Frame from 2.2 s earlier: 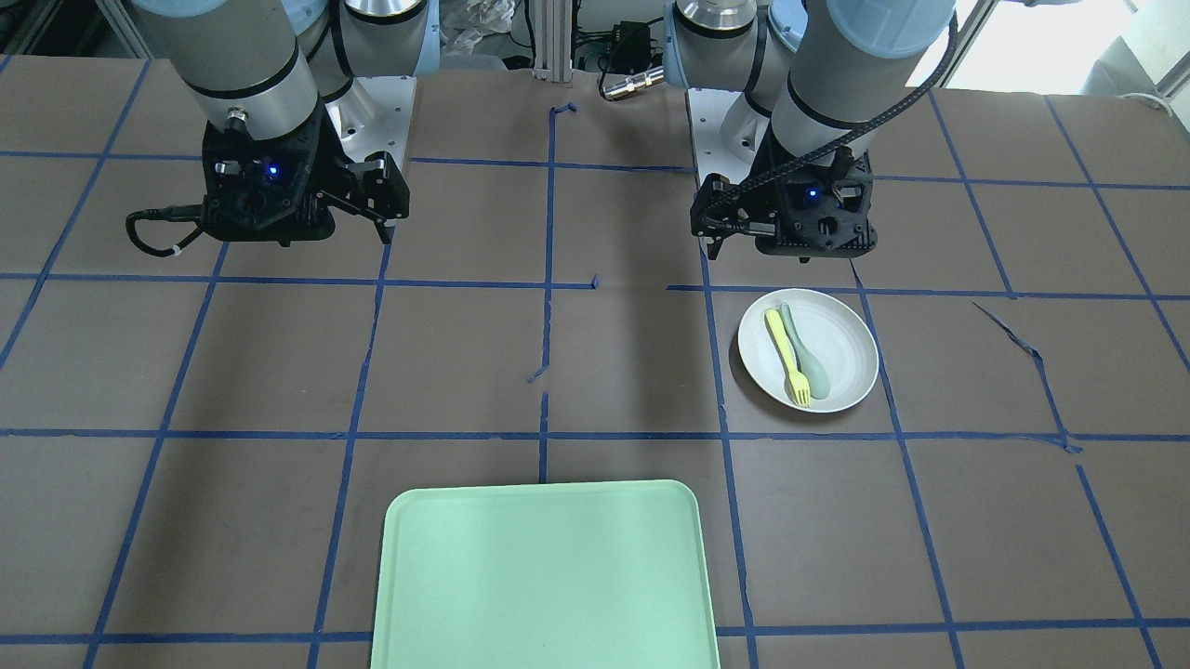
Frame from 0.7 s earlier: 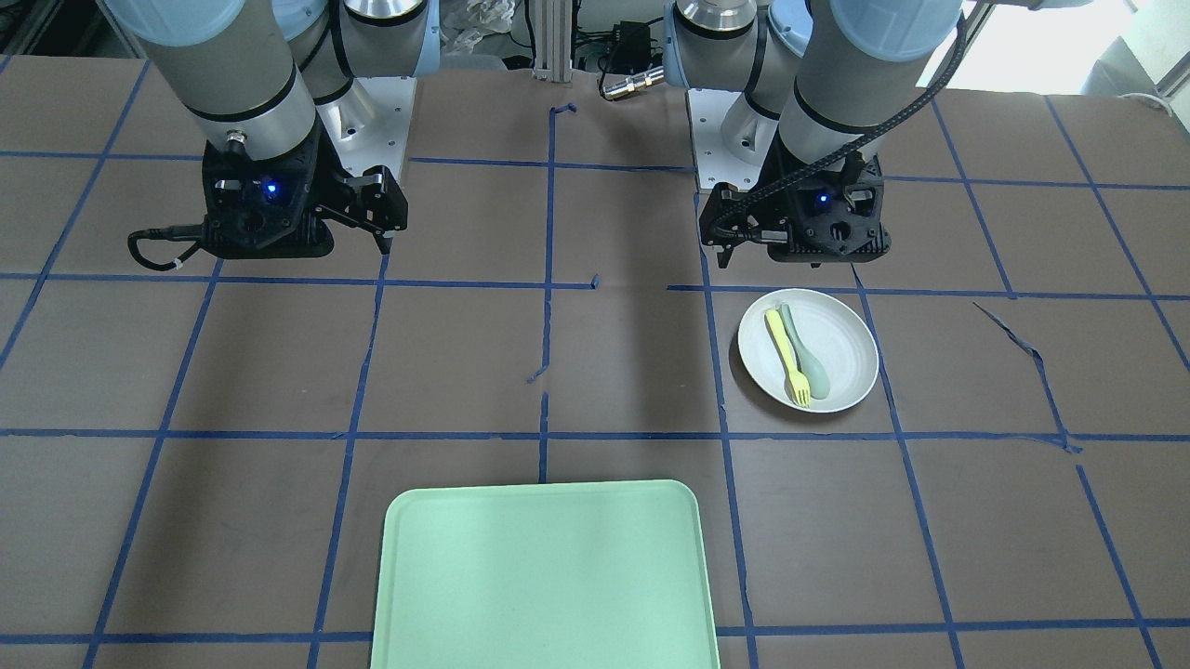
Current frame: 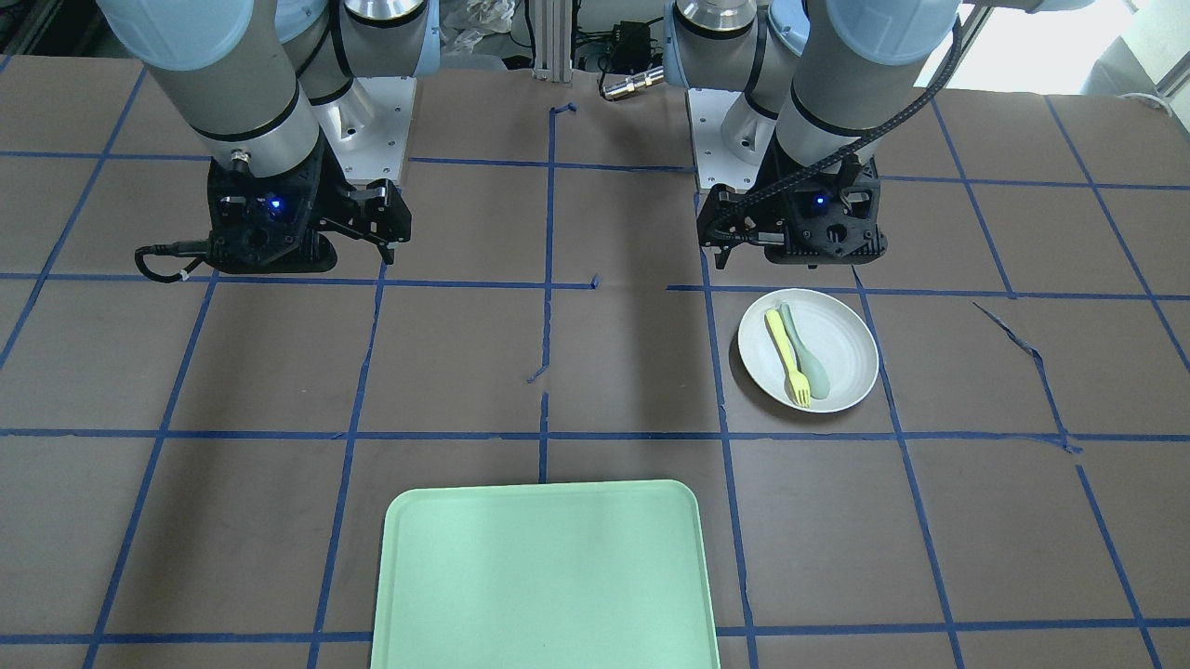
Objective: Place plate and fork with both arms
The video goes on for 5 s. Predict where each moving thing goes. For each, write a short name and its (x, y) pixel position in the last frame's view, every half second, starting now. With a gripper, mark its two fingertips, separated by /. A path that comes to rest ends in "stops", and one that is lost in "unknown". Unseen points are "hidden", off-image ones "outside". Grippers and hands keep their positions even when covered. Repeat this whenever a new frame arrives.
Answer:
robot's left gripper: (804, 264)/(721, 265) (803, 263)/(720, 264) (806, 265)/(723, 266) (829, 280)/(747, 284) (894, 304)/(817, 311) (927, 313)/(866, 325) (910, 331)/(858, 335) (900, 339)/(850, 337) (885, 341)/(847, 335) (871, 339)/(865, 337) (871, 345)/(869, 345)

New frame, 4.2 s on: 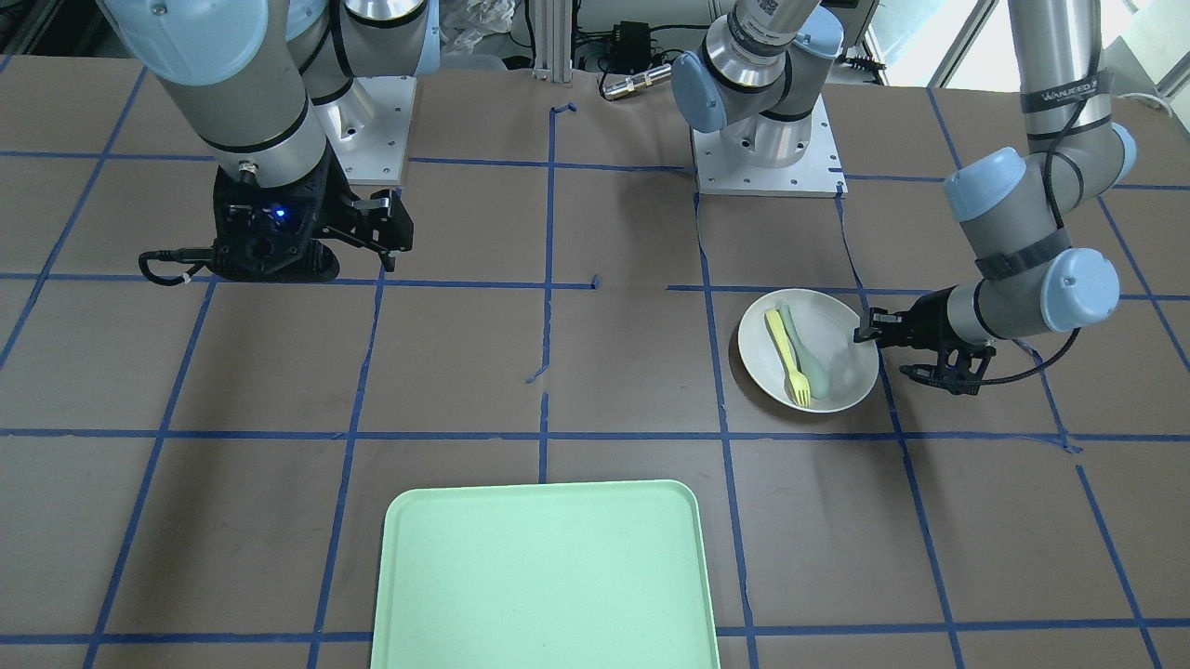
white round plate: (807, 349) (807, 360) (807, 371) (779, 402) (679, 486) (578, 569) (551, 581) (538, 578) stops
yellow plastic fork: (786, 357) (787, 367) (788, 377) (761, 408) (663, 493) (565, 577) (539, 586) (527, 580) stops
pale green spoon: (805, 353) (807, 361) (808, 368) (782, 397) (685, 479) (589, 562) (563, 572) (551, 567) stops
robot's left gripper: (877, 341)/(852, 336) (871, 339)/(869, 338) (874, 352)/(872, 351) (849, 396)/(846, 395) (732, 495)/(729, 495) (650, 561)/(647, 561) (630, 566)/(627, 566) (621, 569)/(614, 568) (740, 542)/(673, 540) (833, 479)/(756, 474) (838, 451)/(760, 445)
robot's right gripper: (387, 263)/(298, 262) (384, 263)/(294, 263) (376, 264)/(285, 263) (367, 265)/(274, 263) (360, 266)/(267, 264) (361, 266)/(268, 263) (362, 266)/(270, 264) (362, 274)/(268, 272) (396, 375)/(302, 378) (477, 507)/(399, 516) (513, 581)/(463, 588)

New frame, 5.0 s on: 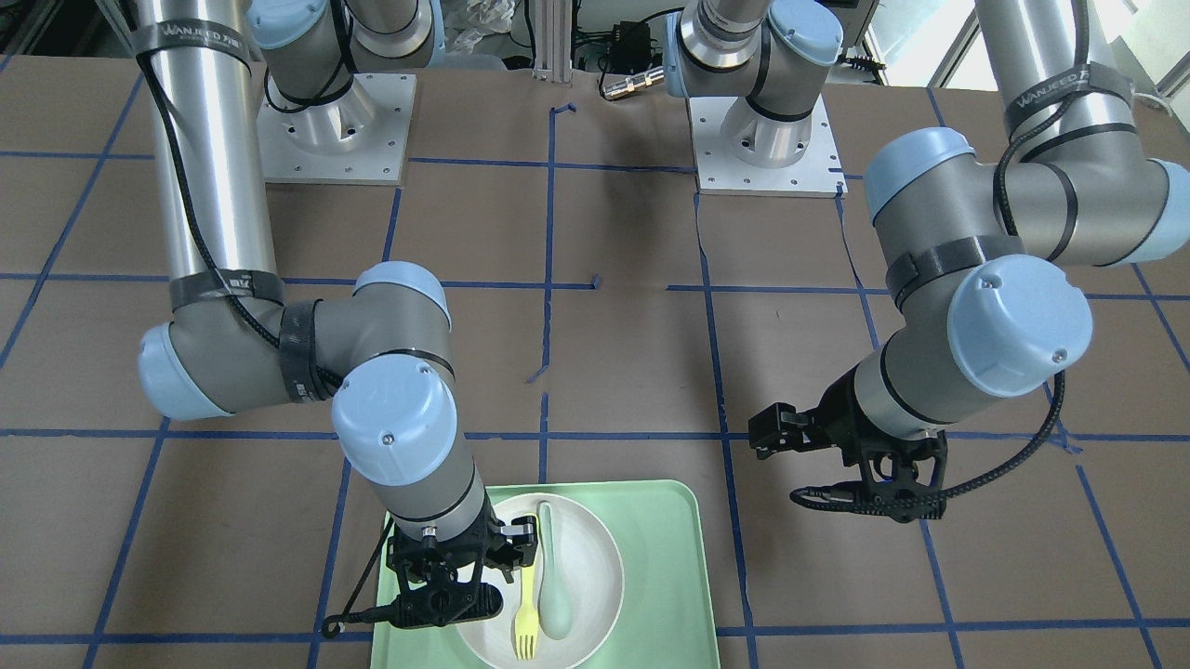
yellow plastic fork: (526, 585) (526, 585) (526, 585) (525, 588) (522, 593) (512, 596) (445, 606) (404, 610) stops
robot's left gripper: (838, 450)/(760, 444) (838, 441)/(759, 435) (836, 439)/(758, 433) (835, 438)/(757, 432) (835, 438)/(757, 432) (839, 438)/(761, 432) (840, 438)/(762, 433) (833, 436)/(756, 431) (827, 434)/(751, 428) (829, 435)/(753, 430) (824, 408)/(745, 409)
robot's right gripper: (514, 582)/(464, 588) (536, 578)/(490, 584) (539, 573)/(495, 578) (538, 571)/(497, 576) (523, 574)/(513, 575) (523, 572)/(512, 572) (485, 580)/(474, 579) (413, 604)/(401, 604) (421, 601)/(410, 601) (437, 582)/(380, 582) (428, 495)/(342, 494)

